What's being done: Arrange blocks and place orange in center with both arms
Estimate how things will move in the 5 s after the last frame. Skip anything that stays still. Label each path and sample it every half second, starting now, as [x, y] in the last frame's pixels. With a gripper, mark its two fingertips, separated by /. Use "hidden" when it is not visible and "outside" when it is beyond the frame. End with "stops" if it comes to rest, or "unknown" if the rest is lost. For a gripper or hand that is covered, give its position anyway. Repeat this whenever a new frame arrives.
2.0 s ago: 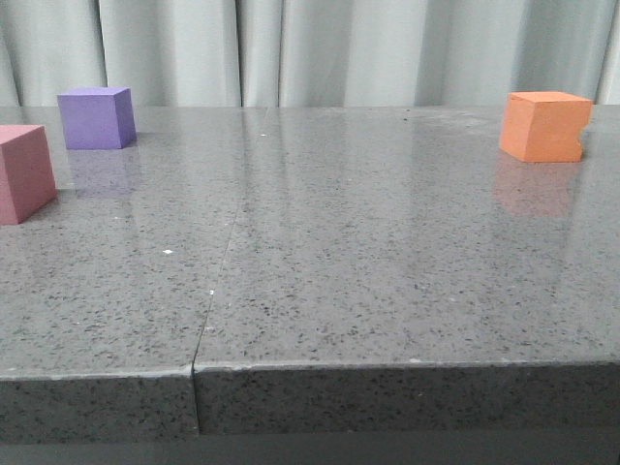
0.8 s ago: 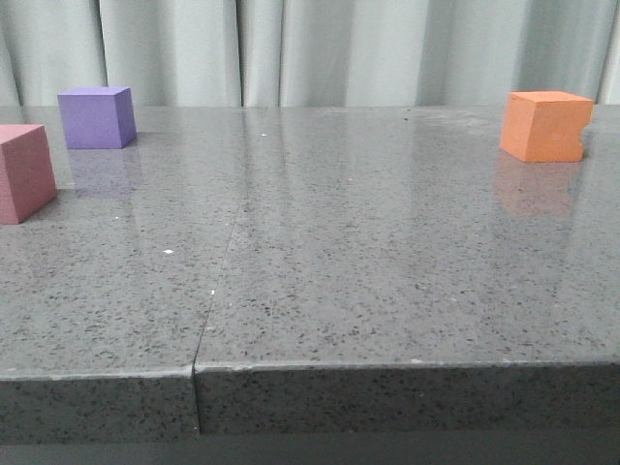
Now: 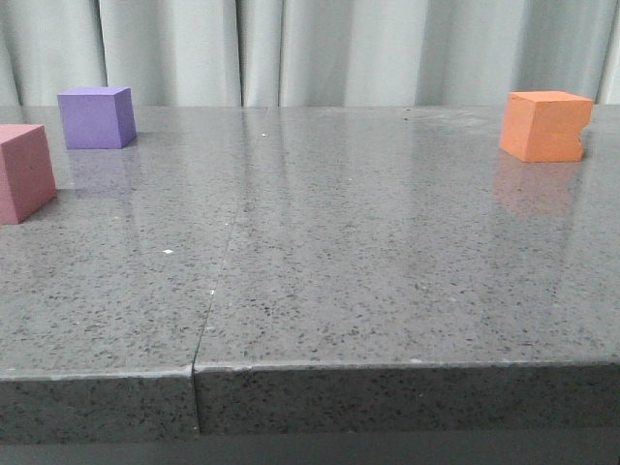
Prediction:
orange block: [546, 126] [546, 126] [546, 126] [546, 126] [546, 126] [546, 126] [547, 125] [544, 115] [461, 81] [401, 84] [368, 107]
robot's right gripper: outside outside outside [574, 11]/outside [539, 56]/[601, 62] [530, 102]/[590, 105] [527, 130]/[575, 132] [526, 129]/[574, 132] [450, 68]/[497, 75] [322, 79]/[373, 92] [306, 135]/[356, 146]

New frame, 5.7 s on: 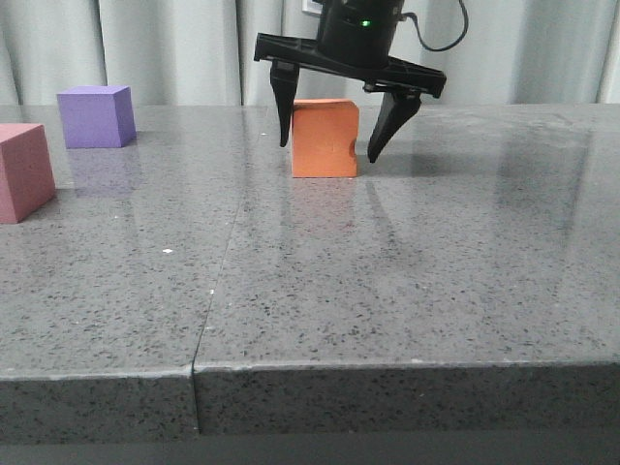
robot's right gripper: [297, 139]/[363, 153] [299, 67]/[368, 86] outside outside outside outside outside outside stops

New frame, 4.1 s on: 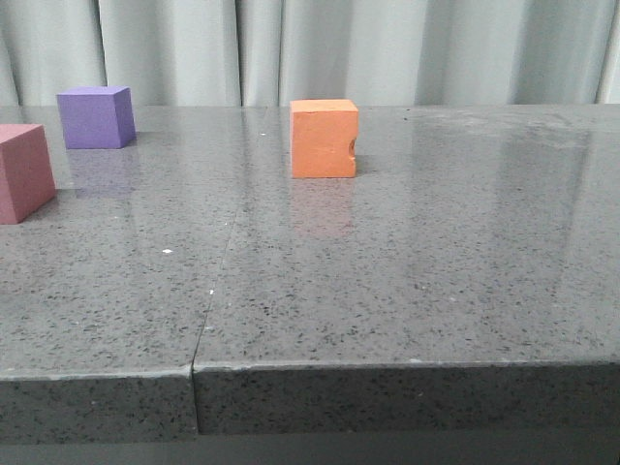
orange block: [325, 139] [325, 139] [325, 139] [325, 139] [325, 139] [325, 139] [324, 138] [317, 123] [262, 64] [158, 14] [97, 0]
robot's left gripper: outside outside outside outside outside [317, 48]/[341, 71] [319, 81]/[341, 104] [320, 85]/[336, 101] [252, 3]/[284, 13] outside outside

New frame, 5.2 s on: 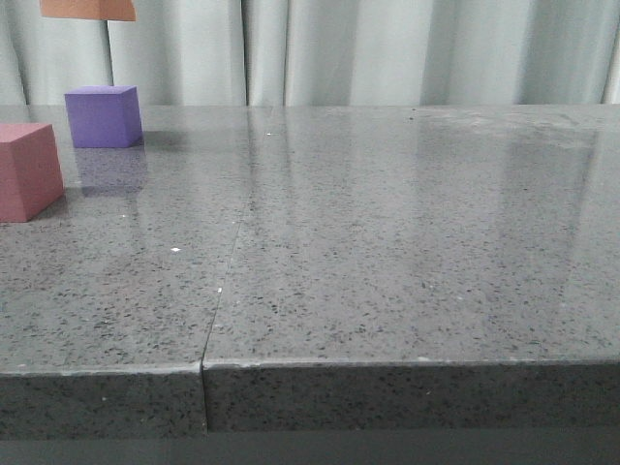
orange block: [88, 0] hidden hidden [45, 61] [58, 129] [59, 138] stops
robot's left gripper: outside outside outside [4, 8]/[61, 12] [31, 78]/[83, 83] [27, 92]/[92, 96] [5, 46]/[84, 51] outside outside outside outside

